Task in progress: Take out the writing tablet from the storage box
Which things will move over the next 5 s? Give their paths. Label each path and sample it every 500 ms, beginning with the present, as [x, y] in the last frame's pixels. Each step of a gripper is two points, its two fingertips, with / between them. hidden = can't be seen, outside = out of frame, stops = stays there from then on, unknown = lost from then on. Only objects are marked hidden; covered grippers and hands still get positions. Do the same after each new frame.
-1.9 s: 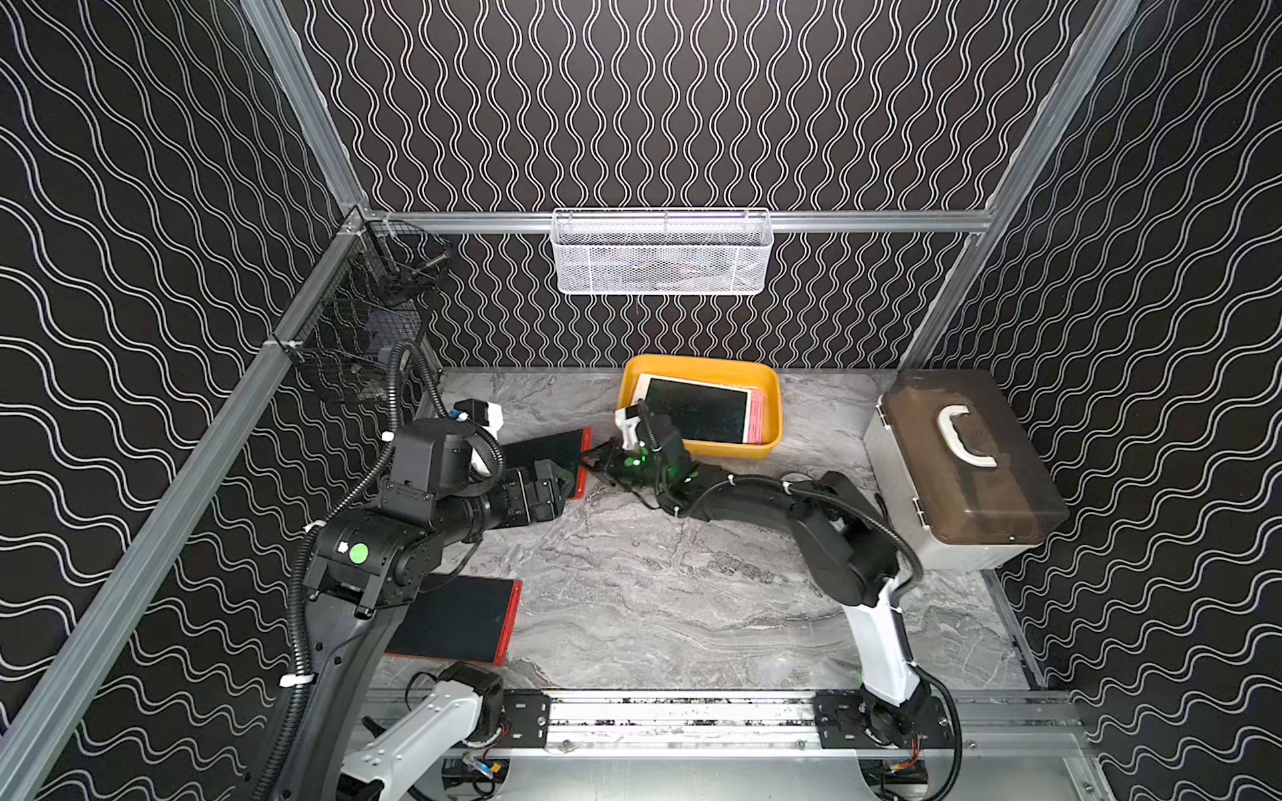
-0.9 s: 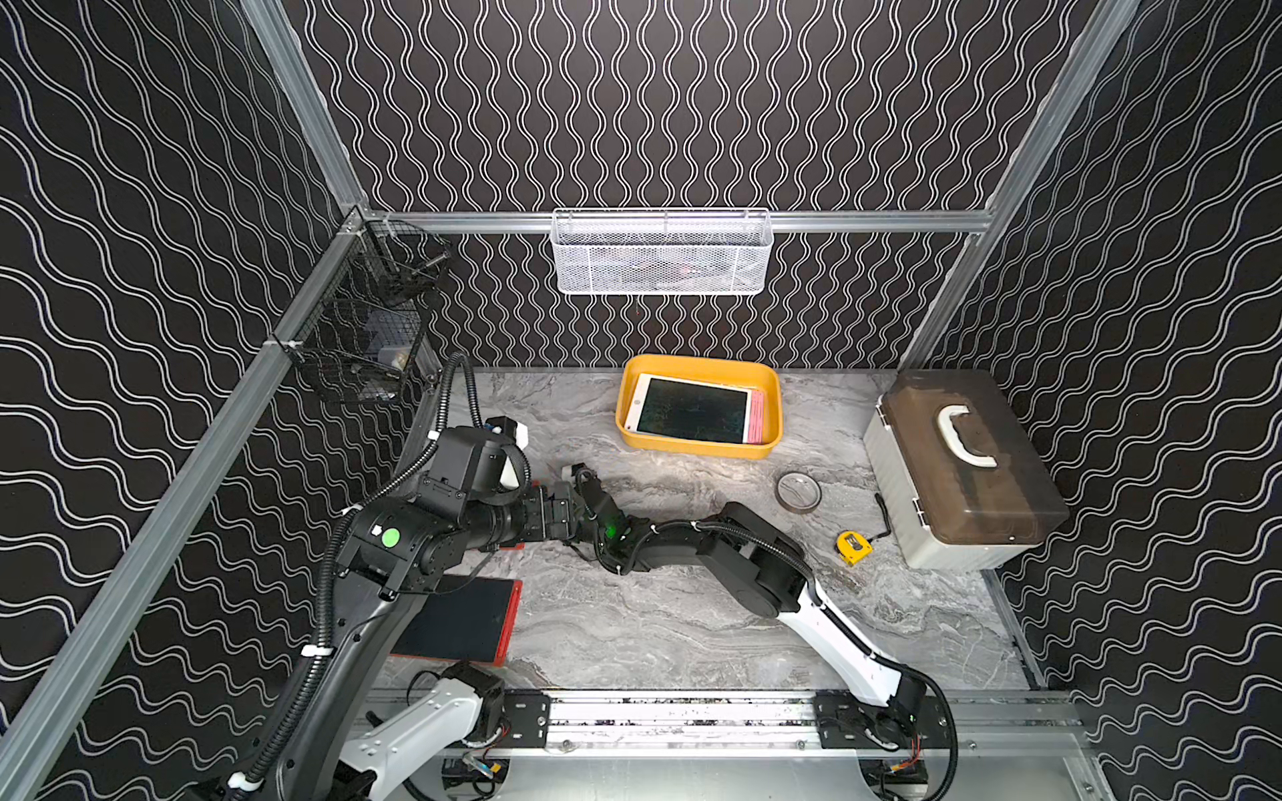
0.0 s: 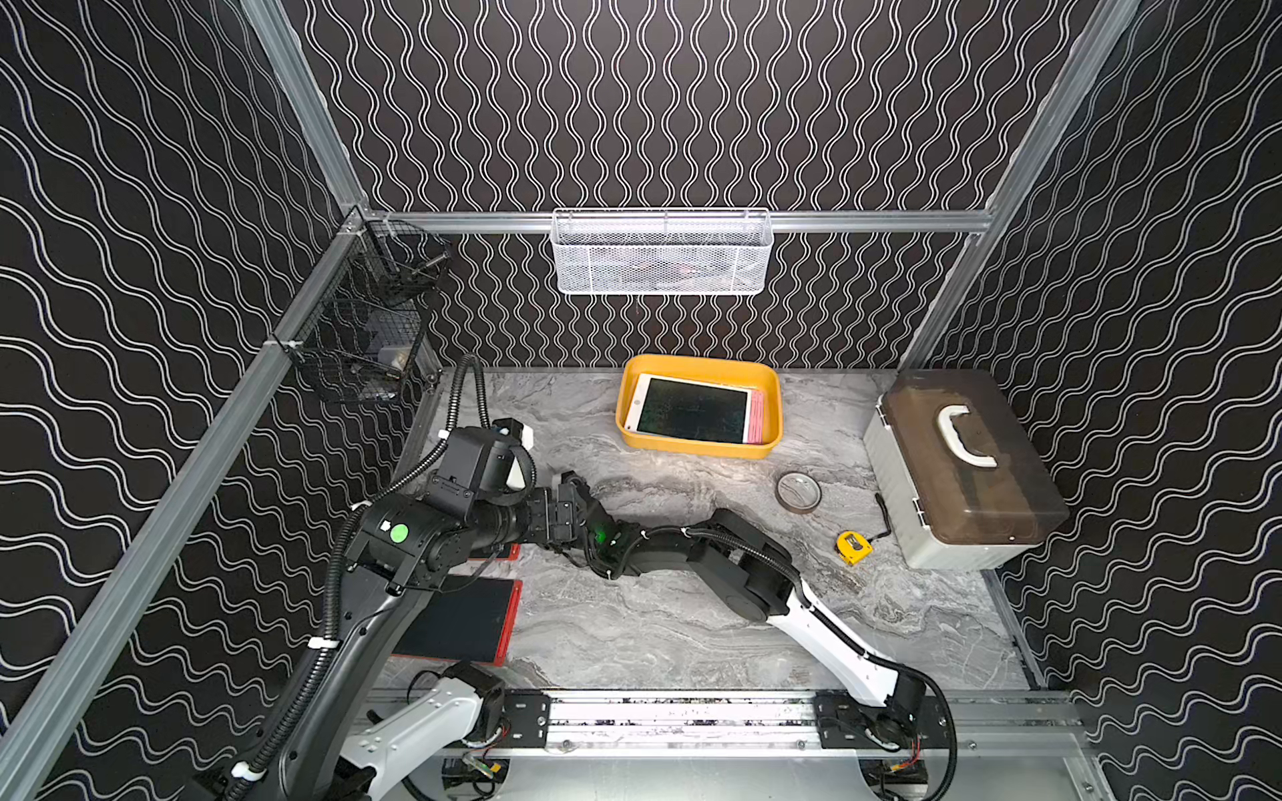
yellow storage box: [699, 405] [699, 405] [699, 405] [699, 405] [699, 405] [699, 405] [711, 403] [689, 427] [682, 444] stops
white and pink scribbled writing tablet: [689, 411] [689, 411] [689, 411] [689, 411] [689, 411] [689, 411] [701, 407] [681, 431] [674, 450] stops
white and pink writing tablet: [697, 413] [697, 413] [697, 413] [697, 413] [697, 413] [697, 413] [707, 409] [687, 433] [680, 452] stops
robot's left gripper: [527, 510]/[586, 508] [528, 509]/[586, 507] [527, 504]/[585, 501] [535, 478]/[592, 472] [590, 417]/[641, 413] [613, 390]/[657, 384] [618, 403]/[660, 397] [626, 413]/[670, 412] [608, 439]/[652, 442] stops
robot's right gripper: [508, 515]/[514, 519] [507, 517]/[517, 523] [520, 510]/[537, 517] [604, 446]/[628, 453] [771, 387]/[801, 404] [768, 395]/[792, 407] [780, 431]/[781, 431] [765, 447]/[767, 448] [759, 468]/[761, 468] stops

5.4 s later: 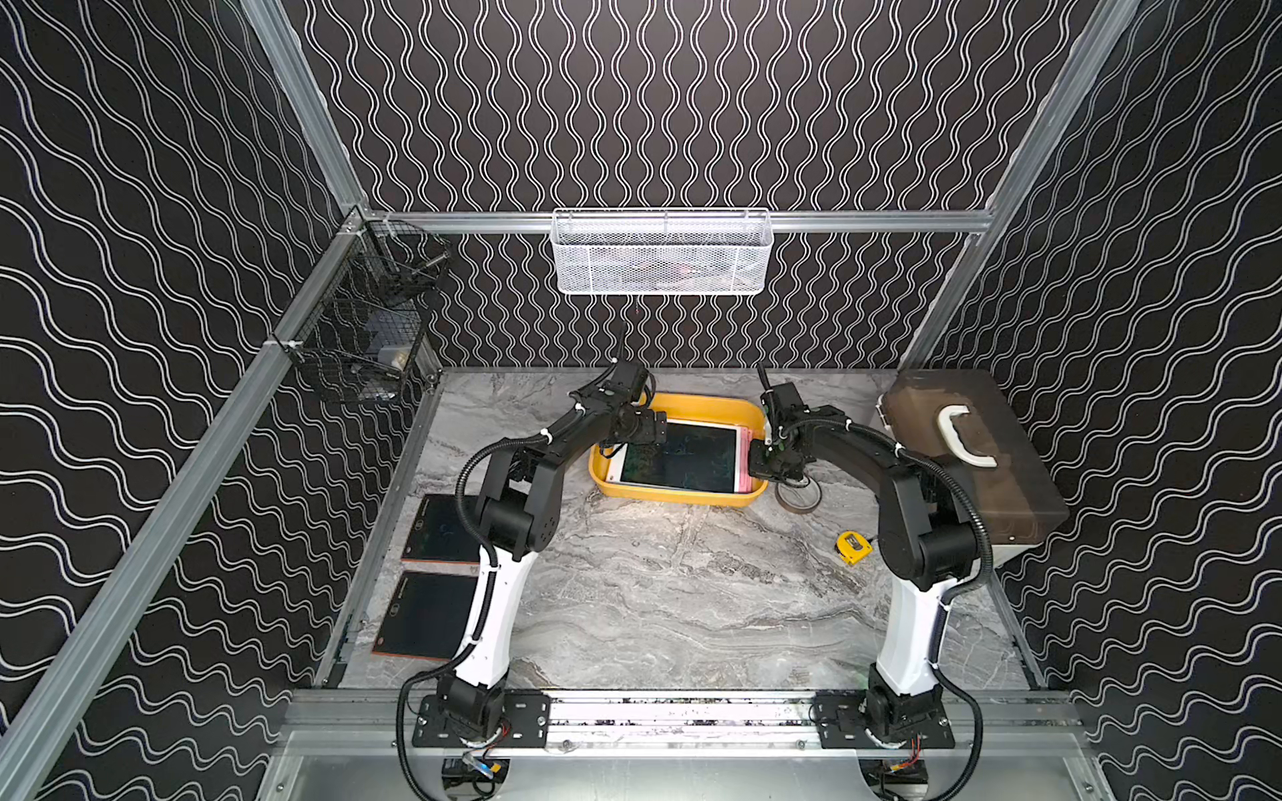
white and pink scribbled writing tablet: [677, 455] [673, 453] [677, 449] [681, 445] [683, 444] [681, 447] [682, 448] [688, 441] [692, 429] [691, 418] [686, 411]
robot's left gripper: [621, 439]/[663, 436] [609, 443]/[653, 444] [616, 448]/[658, 447] [620, 435]/[664, 433] [628, 416]/[674, 416] [619, 446]/[663, 451] [621, 451]/[664, 454] [630, 424]/[675, 423] [657, 421]/[680, 415] [664, 411]/[675, 405] [658, 401]/[661, 399]

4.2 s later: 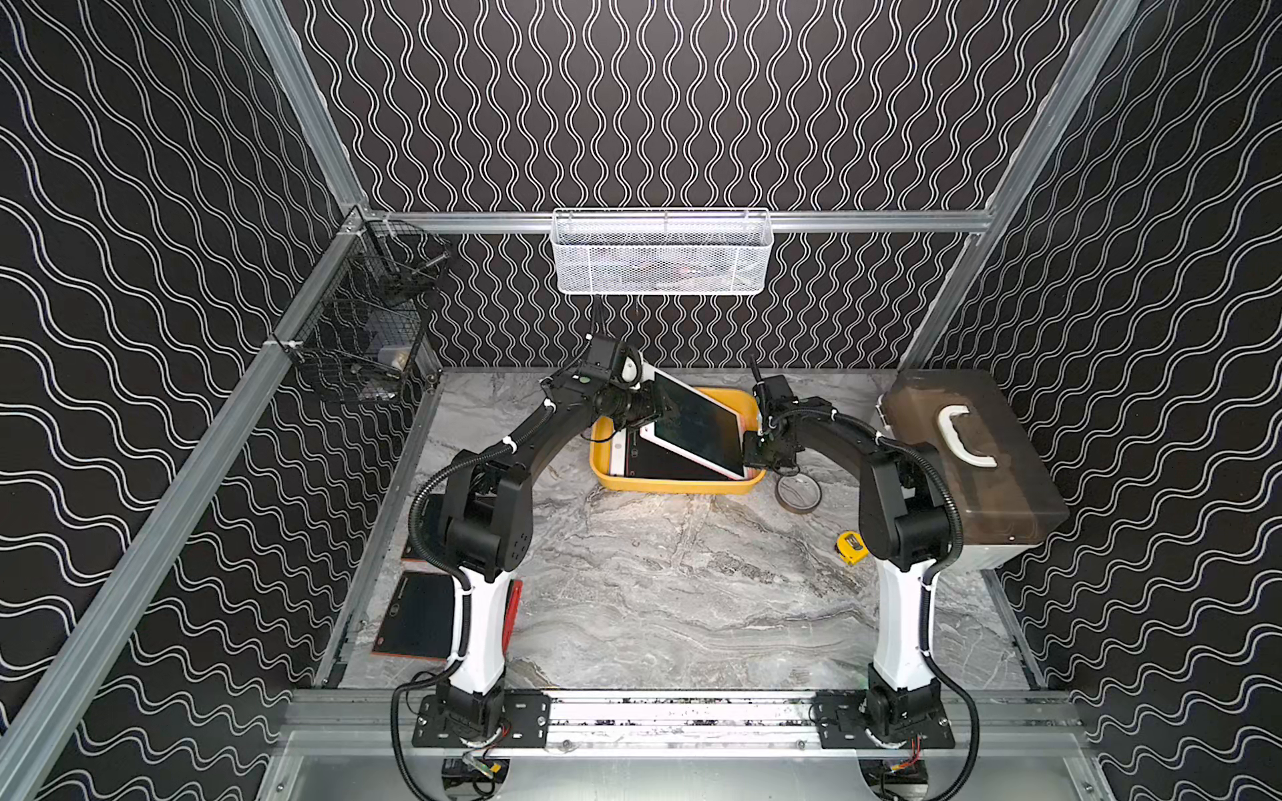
yellow storage box: [679, 441] [685, 436] [691, 431] [711, 412] [725, 397] stops
white and pink scribbled writing tablet: [693, 423] [689, 415] [685, 408] [668, 383] [634, 376] [629, 380] [654, 398] [682, 407] [700, 403] [715, 398] [729, 397]
red-framed writing tablet: [679, 451] [682, 446] [686, 441] [707, 419] [720, 403] [719, 400] hidden hidden hidden hidden hidden
white and pink writing tablet: [677, 449] [680, 444] [684, 439] [703, 419] [717, 403] [716, 399] [715, 398] [715, 398] hidden hidden hidden
robot's left gripper: [660, 417]/[678, 410] [661, 403]/[667, 400] [657, 400]/[660, 398] [622, 370]/[624, 368] [588, 377]/[590, 376] [576, 376]/[579, 375] [589, 413]/[591, 411] [609, 408]/[610, 406] [623, 397]/[624, 395] [634, 388]/[634, 386] [617, 375]/[624, 358]
robot's right gripper: [752, 463]/[754, 463] [753, 463]/[755, 463] [755, 460]/[757, 461] [784, 443]/[785, 444] [789, 426]/[793, 427] [776, 383]/[801, 395] [744, 419]/[751, 427] [755, 434]/[755, 435] [782, 435]/[783, 436] [787, 432]/[787, 433] [794, 424]/[794, 425]

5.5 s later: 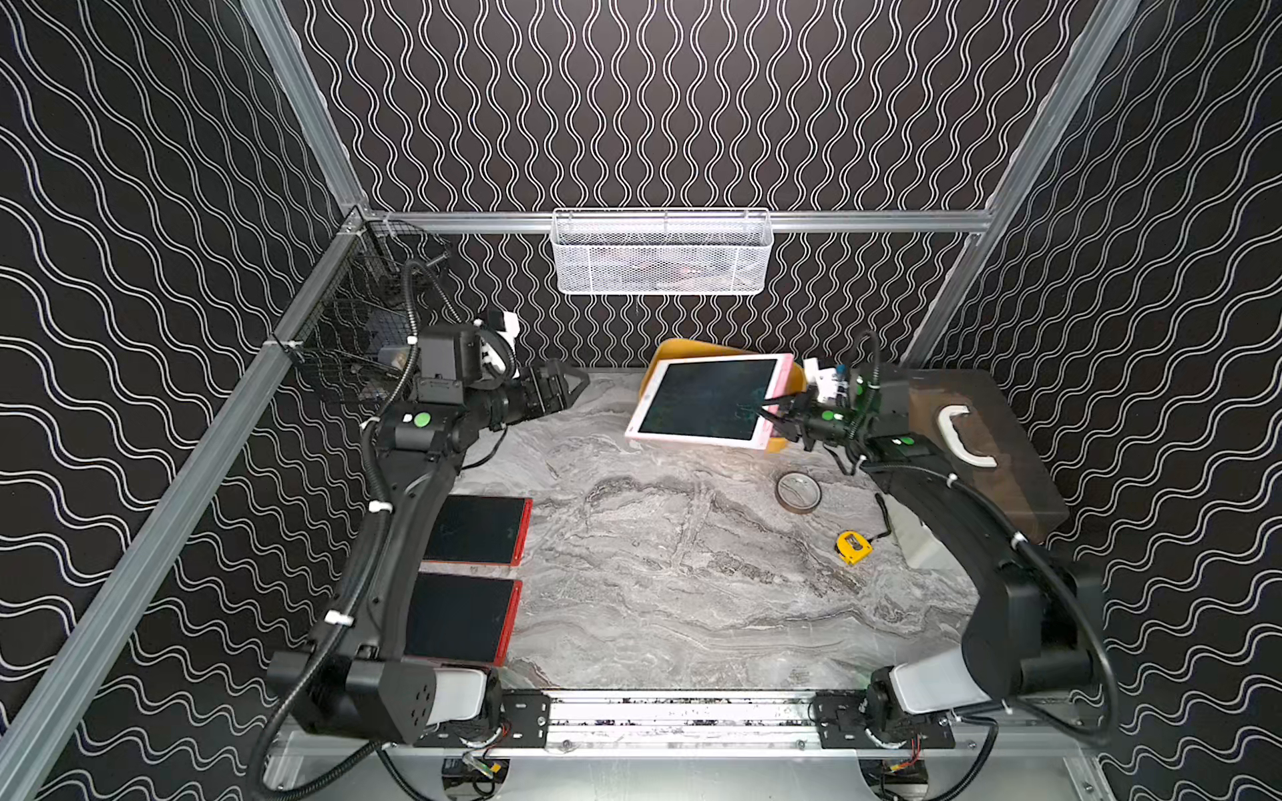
white and pink scribbled writing tablet: [709, 398] [605, 396] [607, 483] [636, 564] [622, 584] [618, 583] [620, 584] [618, 586] [619, 596] [618, 607] [617, 615]
robot's left gripper: [551, 390]/[588, 378] [515, 429]/[564, 418] [530, 445]/[578, 436] [545, 463]/[590, 455] [555, 490]/[596, 475] stops
robot's right gripper: [757, 406]/[757, 407] [650, 398]/[651, 399] [662, 479]/[663, 480] [689, 565]/[690, 566] [676, 592]/[677, 592] [674, 588]/[675, 589] [678, 592]/[679, 593] [677, 595]/[678, 596] [676, 604]/[677, 605] [667, 614]/[669, 615] [678, 620]/[690, 625]

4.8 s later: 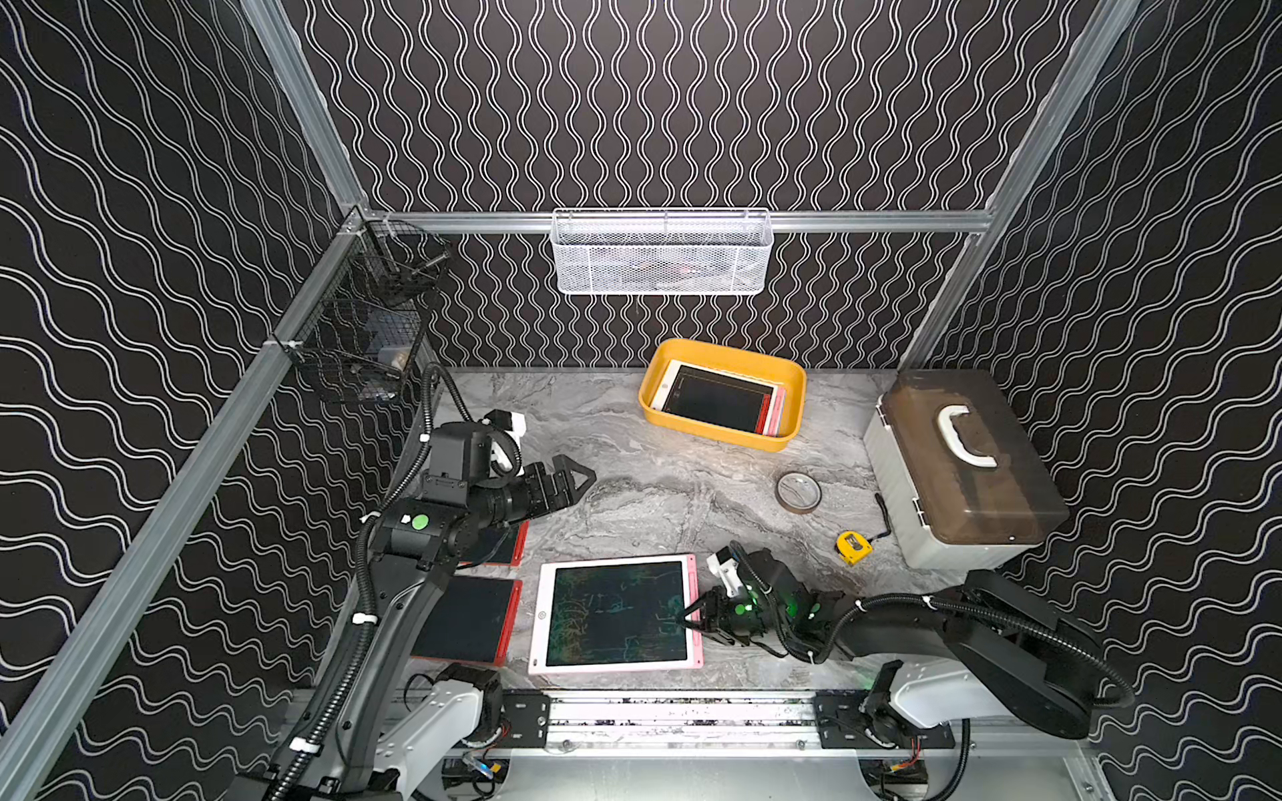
yellow storage box: [723, 394] [723, 394] [723, 394] [723, 394] [723, 394] [723, 394] [720, 398] [693, 420] [659, 450] stops
red-framed writing tablet: [719, 400] [719, 400] [719, 400] [719, 400] [719, 400] [719, 400] [716, 403] [689, 428] [655, 464] [654, 468] [669, 469]
white and pink writing tablet: [715, 398] [715, 398] [715, 398] [715, 398] [715, 398] [715, 398] [712, 401] [686, 425] [653, 458] stops
robot's left gripper: [554, 492]/[595, 476] [553, 492]/[594, 476] [553, 490]/[594, 474] [555, 480]/[597, 463] [565, 430]/[608, 416] [574, 412]/[616, 401] [584, 395]/[625, 384] [599, 409]/[641, 402] [596, 454]/[640, 452] [593, 457]/[636, 458] [618, 458]/[660, 458]
robot's right gripper: [675, 619]/[681, 622] [679, 620]/[696, 626] [682, 616]/[705, 623] [681, 589]/[711, 594] [741, 457]/[777, 471] [784, 399]/[814, 417] [789, 417]/[793, 419] [757, 449]/[759, 450] [734, 474]/[737, 474] stops

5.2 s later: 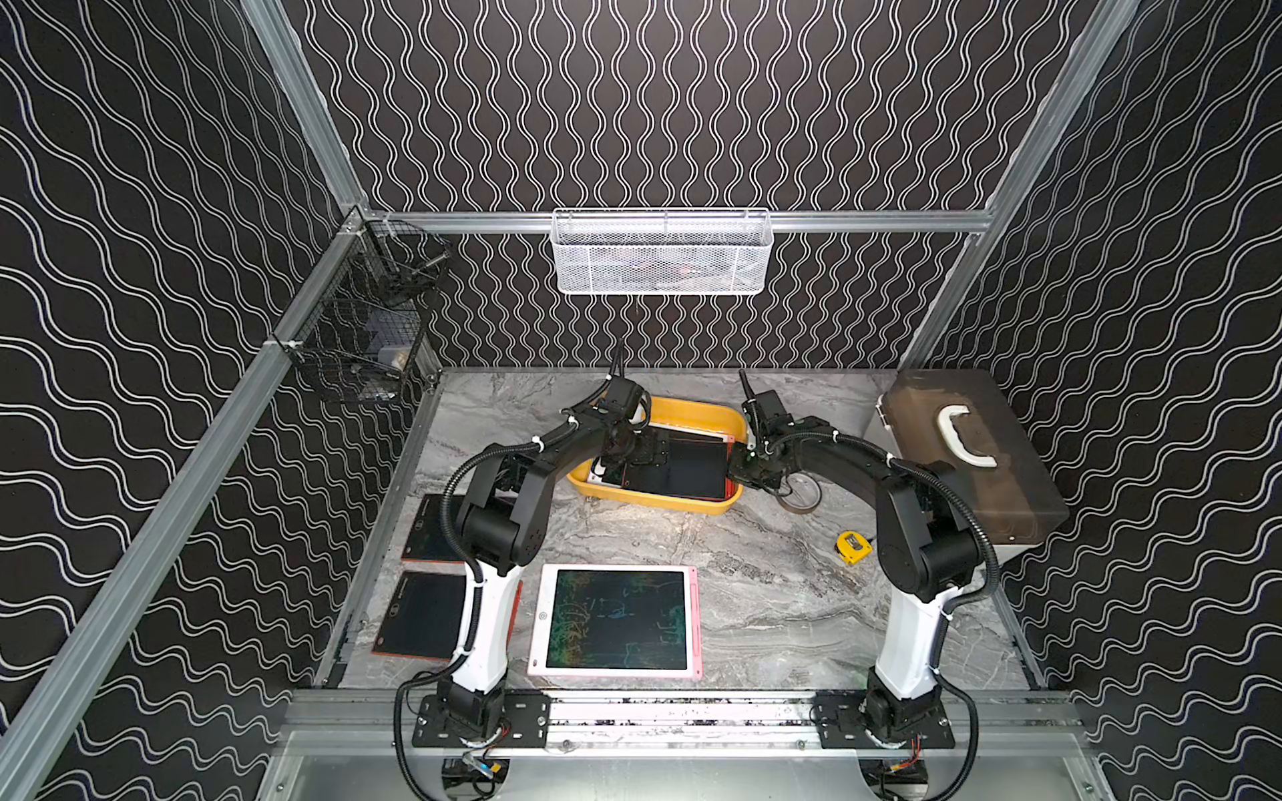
yellow storage box: [659, 455] [657, 455] [653, 450] [651, 445] [651, 443] [666, 435] [685, 419] [694, 411] stops
red-framed writing tablet: [679, 469] [681, 463] [682, 449] [685, 437] [690, 432] [684, 415] [661, 381] [639, 357] [637, 362] [646, 382] [659, 392]
white and pink writing tablet: [657, 463] [657, 463] [652, 458] [649, 453] [648, 451] [662, 443] [682, 426] [693, 417] stops
robot's left gripper: [629, 460]/[670, 458] [633, 450]/[675, 444] [667, 447]/[701, 432] [670, 437]/[687, 430] [668, 430]/[671, 429] [664, 423]/[667, 423] [632, 379]/[634, 377] [606, 364]/[609, 362] [595, 373]/[597, 371] [597, 394]/[599, 392] [610, 410]/[611, 408]
robot's right gripper: [731, 476]/[733, 477] [732, 476]/[734, 477] [727, 471]/[730, 472] [724, 466]/[727, 466] [725, 464]/[727, 465] [733, 461]/[735, 462] [766, 435]/[768, 436] [767, 428]/[780, 430] [765, 380]/[790, 389] [743, 396]/[750, 403] [727, 409]/[732, 412]

